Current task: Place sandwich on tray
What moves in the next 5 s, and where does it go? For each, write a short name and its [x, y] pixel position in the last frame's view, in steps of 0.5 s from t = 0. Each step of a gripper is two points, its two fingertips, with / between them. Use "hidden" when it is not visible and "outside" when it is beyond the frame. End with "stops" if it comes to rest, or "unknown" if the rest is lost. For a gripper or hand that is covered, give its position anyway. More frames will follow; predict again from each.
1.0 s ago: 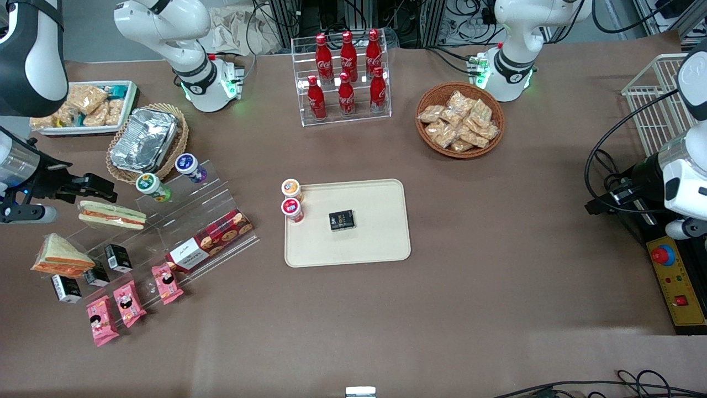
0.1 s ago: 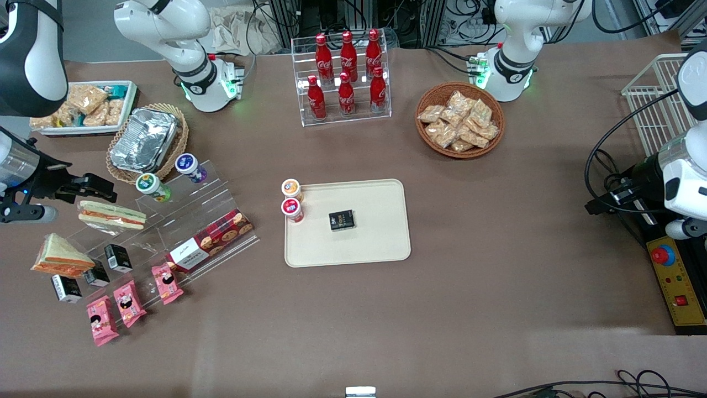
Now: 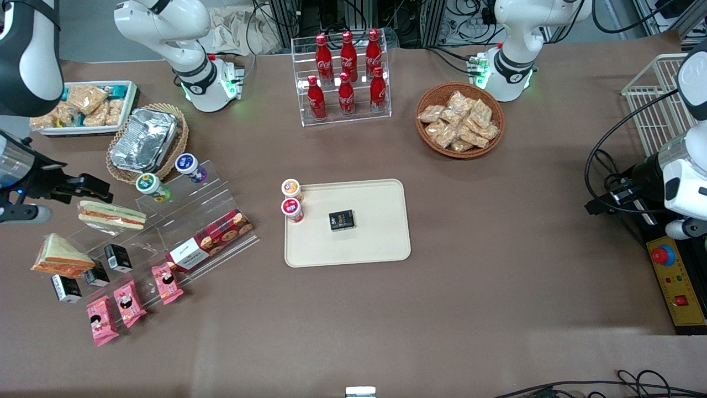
wrapped triangular sandwich: [62, 258] [62, 258] [62, 258] [62, 258] [62, 258] [62, 258] [62, 257] [46, 252] [63, 247] [141, 231] [239, 224]
gripper: [71, 200]/[109, 199] [33, 211]/[74, 205] [13, 245]/[55, 225] outside/[40, 249] [9, 277]/[47, 250] [26, 277]/[59, 251] [44, 268]/[63, 253] [34, 255]/[44, 247] [30, 258]/[38, 250] [126, 235]/[132, 228] [238, 215]/[243, 209]

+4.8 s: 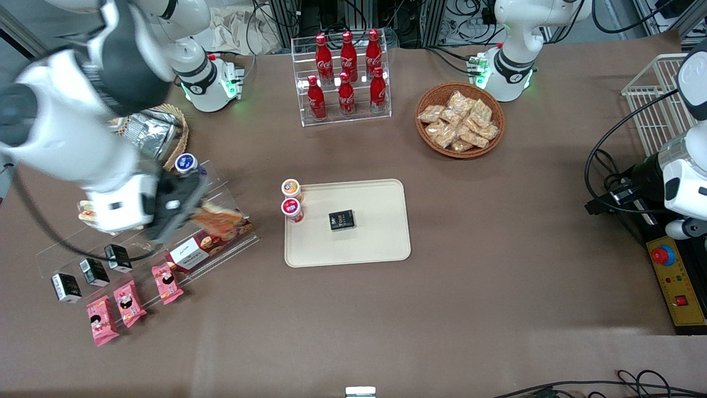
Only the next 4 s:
wrapped triangular sandwich: [212, 219] [292, 233] [327, 245] [335, 250] [340, 250] stops
gripper: [203, 217]/[209, 210] [288, 230]/[292, 224] [334, 243]/[336, 238] [342, 254]/[343, 249] [345, 253]/[349, 240] [338, 258]/[348, 230] [283, 248]/[304, 217] [202, 230]/[234, 204] [107, 202]/[147, 187]

